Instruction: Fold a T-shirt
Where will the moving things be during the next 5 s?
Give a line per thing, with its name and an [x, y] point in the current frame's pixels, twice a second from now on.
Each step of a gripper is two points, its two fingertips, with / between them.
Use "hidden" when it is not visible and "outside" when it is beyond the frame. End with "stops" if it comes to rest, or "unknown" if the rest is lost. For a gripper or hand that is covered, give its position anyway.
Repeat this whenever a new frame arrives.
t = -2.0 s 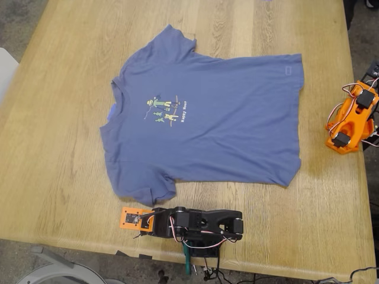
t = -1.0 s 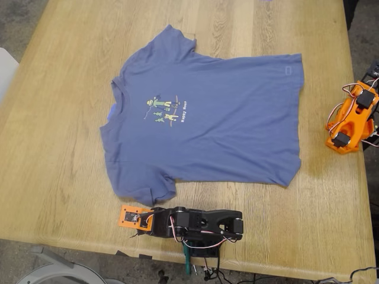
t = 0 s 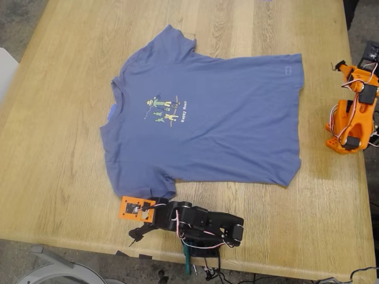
left gripper: [133, 237]/[136, 215] [123, 225]/[130, 198] [120, 202]/[133, 176] [123, 175]/[139, 153] [124, 158]/[141, 139] [116, 151]/[134, 134] [109, 144]/[128, 127] [105, 143]/[124, 127] [102, 148]/[121, 131] [101, 151]/[120, 137] [103, 141]/[118, 138]
right gripper: [339, 65]/[355, 68] [332, 66]/[352, 63] [325, 74]/[345, 63] [314, 83]/[327, 66] [289, 98]/[294, 79] [266, 104]/[268, 85] [256, 100]/[260, 82] [256, 108]/[259, 90] [258, 125]/[256, 106] [253, 140]/[250, 121] [242, 137]/[242, 120]

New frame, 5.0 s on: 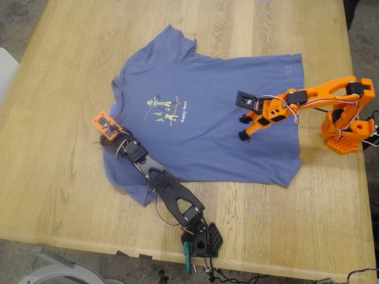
blue T-shirt: [198, 117] [199, 117] [200, 117] [200, 116] [201, 115] [208, 112] [214, 108] [223, 101] [229, 98] stops
left gripper: [103, 141]/[118, 138] [115, 135]/[121, 132] [123, 131]/[128, 129] [132, 127]/[137, 124] [139, 118]/[143, 116] [165, 108]/[170, 106] [187, 102]/[192, 102] [216, 101]/[221, 102] [249, 109]/[254, 111] [262, 122]/[266, 125] [260, 130]/[264, 133]
right gripper: [242, 137]/[242, 120] [227, 143]/[227, 126] [216, 146]/[216, 130] [205, 143]/[207, 128] [203, 143]/[205, 128] [203, 134]/[205, 128] [204, 121]/[204, 117] [215, 103]/[214, 99] [226, 90]/[225, 86] stops

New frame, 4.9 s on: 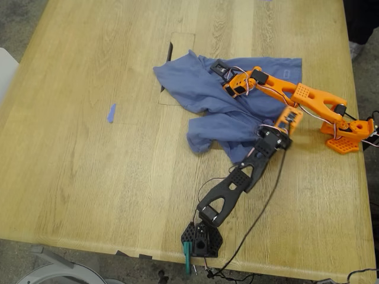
blue T-shirt: [231, 98] [231, 98] [231, 98] [231, 98] [231, 97] [231, 97] [227, 96] [225, 89] [223, 85] [221, 79] [225, 71]
left gripper: [261, 129]/[265, 133] [256, 132]/[260, 136] [258, 131]/[262, 134] [257, 129]/[261, 133] [253, 129]/[257, 132] [248, 126]/[252, 130] [230, 115]/[235, 119] [211, 100]/[216, 103] [203, 87]/[208, 89] [195, 73]/[201, 73] [191, 61]/[197, 60]
right gripper: [227, 91]/[226, 87] [228, 90]/[226, 86] [228, 90]/[226, 86] [228, 90]/[226, 86] [228, 91]/[226, 86] [228, 89]/[226, 84] [223, 79]/[222, 75] [222, 69]/[221, 64] [226, 57]/[226, 52] [228, 42]/[229, 37] [239, 22]/[241, 18]

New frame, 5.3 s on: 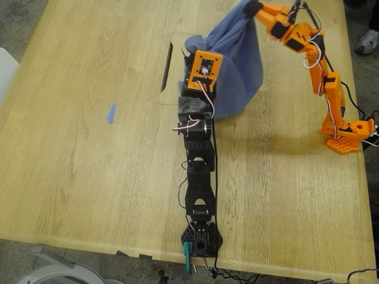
blue T-shirt: [227, 66] [247, 71] [278, 74] [314, 84] [340, 100] [316, 102] [295, 114] [275, 125] [270, 124] [265, 122] [258, 120]
left gripper: [188, 54]/[195, 53] [206, 56]/[213, 56] [236, 63]/[243, 63] [274, 81]/[281, 83] [305, 107]/[310, 112] [279, 102]/[284, 106] [258, 99]/[263, 102] [236, 96]/[242, 98] [221, 99]/[226, 100] [205, 102]/[211, 103] [192, 104]/[198, 104]
right gripper: [246, 11]/[248, 6] [276, 10]/[279, 5] [321, 9]/[324, 4] [351, 8]/[353, 4] outside [334, 49]/[336, 44] [306, 60]/[308, 56] [278, 72]/[280, 67] [266, 72]/[267, 67] [253, 72]/[254, 67] [241, 70]/[242, 65]

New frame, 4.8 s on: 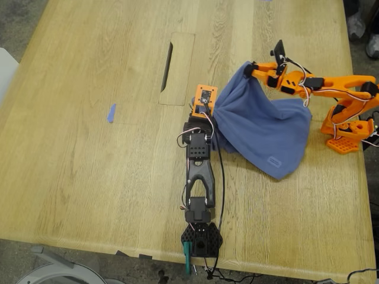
blue T-shirt: [262, 121] [252, 118] [241, 116] [241, 117] [242, 118] [245, 122] [247, 125] [250, 128] [252, 131] [254, 135] [256, 139]
left gripper: [196, 104]/[202, 104] [186, 104]/[192, 104] [178, 104]/[184, 103] [179, 108]/[185, 107] [182, 111]/[188, 110] [190, 116]/[196, 116] [204, 125]/[210, 126] [224, 137]/[229, 139] [244, 149]/[249, 152] [257, 157]/[263, 162] [250, 157]/[270, 169]
right gripper: [246, 72]/[247, 67] [234, 67]/[236, 62] [227, 62]/[228, 58] [226, 65]/[227, 60] [228, 65]/[229, 60] [239, 69]/[239, 64] [253, 77]/[252, 72] [268, 89]/[268, 84] [284, 102]/[283, 97] [290, 110]/[289, 105] [292, 117]/[294, 107]

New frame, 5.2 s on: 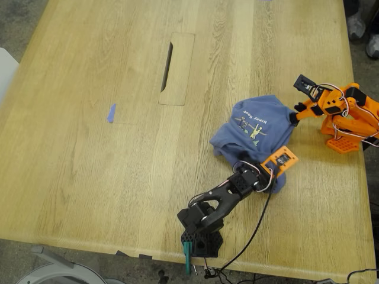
blue T-shirt: [257, 140] [259, 141] [259, 141] [259, 141] [258, 143] [258, 144] [258, 145] [256, 145] stops
left gripper: [243, 155]/[272, 172] [244, 143]/[279, 163] [267, 129]/[290, 148] [264, 138]/[274, 145] [246, 153]/[251, 156] [241, 149]/[247, 151] [241, 140]/[246, 143] [222, 133]/[228, 134] [211, 140]/[217, 141] [201, 152]/[207, 151] [192, 153]/[198, 151]
right gripper: [293, 120]/[297, 107] [291, 110]/[295, 98] [284, 111]/[284, 104] [282, 123]/[282, 118] [280, 124]/[280, 119] [276, 117]/[275, 112] [272, 108]/[271, 104] [253, 113]/[252, 108] [254, 111]/[253, 106] [265, 102]/[265, 98] [269, 96]/[270, 92]

